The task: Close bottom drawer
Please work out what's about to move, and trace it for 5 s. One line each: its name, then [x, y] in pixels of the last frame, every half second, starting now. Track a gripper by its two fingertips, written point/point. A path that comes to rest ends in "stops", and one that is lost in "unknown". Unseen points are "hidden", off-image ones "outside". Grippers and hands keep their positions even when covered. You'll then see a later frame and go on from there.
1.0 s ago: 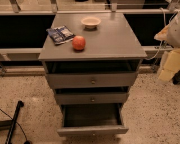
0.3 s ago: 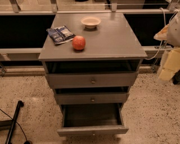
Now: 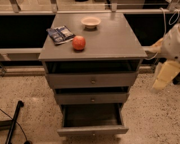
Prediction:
robot gripper with yellow fingers: [147, 49]/[153, 92] [138, 69]/[144, 111] [136, 75]/[141, 118] [130, 94]/[133, 132] [127, 104]/[128, 139] [124, 107]/[124, 141] [112, 112]/[115, 143] [108, 116]/[113, 143] [107, 116]/[112, 143] [105, 120]/[108, 143] [105, 126]/[105, 143]

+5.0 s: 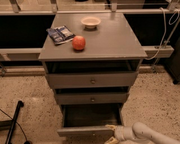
grey wooden drawer: [93, 120] [93, 120] [93, 120] [93, 120] [93, 119] [93, 118] [93, 116] [93, 114] [93, 114] [92, 112] [92, 110]
robot gripper with yellow fingers: [105, 126]/[105, 143] [104, 134]/[104, 139] [103, 135]/[103, 136] [102, 134]/[102, 135] [101, 132]/[101, 134] [100, 131]/[100, 132] [99, 130]/[99, 131] [99, 125]/[99, 126] [99, 123]/[99, 124] [99, 120]/[99, 121] [98, 115]/[98, 117]

